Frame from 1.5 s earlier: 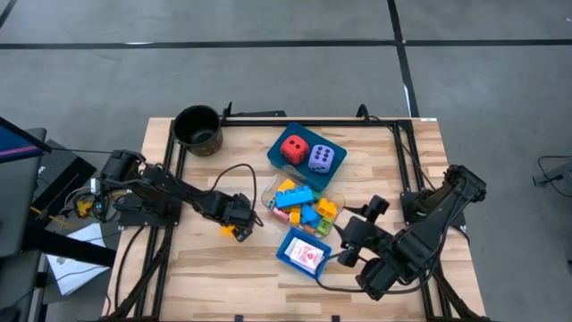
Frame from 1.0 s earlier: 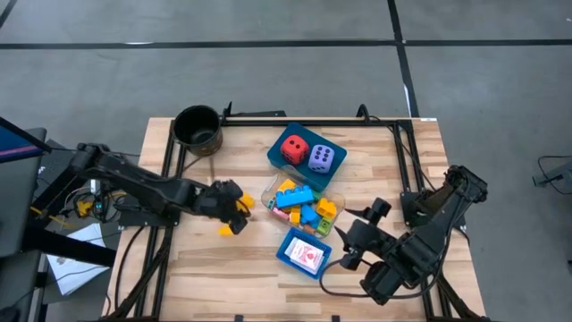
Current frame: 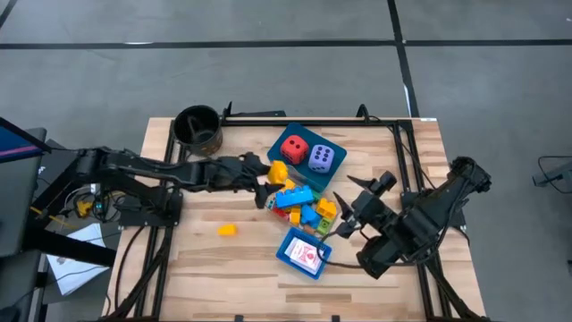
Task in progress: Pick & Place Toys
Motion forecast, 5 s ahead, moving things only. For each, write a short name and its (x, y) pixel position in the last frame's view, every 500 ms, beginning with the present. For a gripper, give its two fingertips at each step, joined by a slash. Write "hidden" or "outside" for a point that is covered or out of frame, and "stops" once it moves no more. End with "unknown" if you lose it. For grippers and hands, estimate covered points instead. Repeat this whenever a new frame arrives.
large yellow building block: (278, 172) (285, 183) (292, 194) (293, 196) (294, 200) (297, 208) stops
robot's left gripper: (278, 170)/(284, 184) (297, 190)/(302, 205) (295, 197)/(297, 212) (293, 196)/(295, 212) (294, 194)/(295, 210) (294, 191)/(296, 213) (296, 217)/(290, 240) (251, 248)/(233, 273) (236, 219)/(234, 243) (227, 226)/(228, 246) (226, 219)/(228, 236)
robot's right gripper: (334, 190)/(347, 176) (341, 202)/(353, 187) stops

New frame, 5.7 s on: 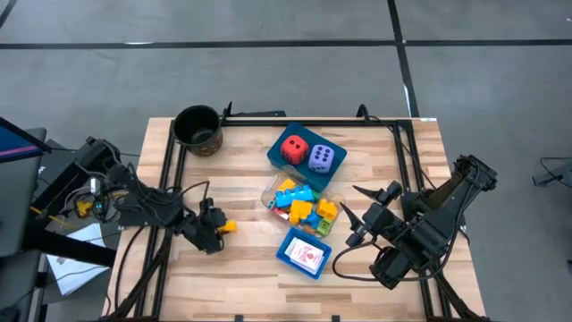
small yellow building block: (228, 226) (232, 223) (247, 253) (282, 230) (302, 209) (306, 210) (312, 208) (320, 201) (321, 206) (323, 215) (324, 223)
robot's left gripper: (227, 221)/(229, 232) (231, 219)/(232, 226) (249, 251)/(245, 260) (284, 228)/(282, 237) (304, 206)/(303, 215) (305, 208)/(304, 216) (317, 207)/(317, 216) (321, 199)/(322, 207) (322, 201)/(323, 210) (322, 199)/(323, 211) (301, 177)/(304, 187)

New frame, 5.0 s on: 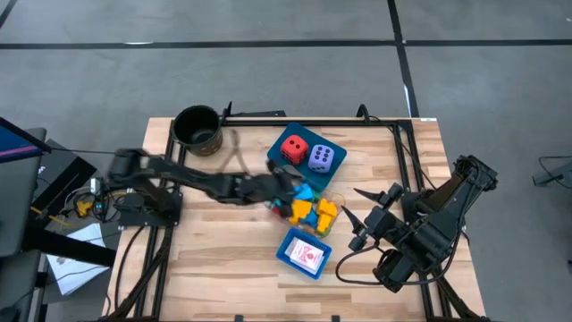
robot's left gripper: (304, 178)/(307, 190) (254, 173)/(254, 173) (232, 191)/(232, 191) (225, 194)/(225, 194) (226, 194)/(226, 194) (229, 197)/(229, 197) stops
robot's right gripper: (342, 205)/(353, 189) (341, 202)/(352, 186) (341, 203)/(352, 188) (342, 205)/(353, 190) (334, 189)/(346, 176) (279, 218)/(279, 213) (296, 202)/(296, 201) (364, 185)/(364, 185) (367, 187)/(367, 187) (360, 191)/(360, 191) (359, 194)/(359, 194)

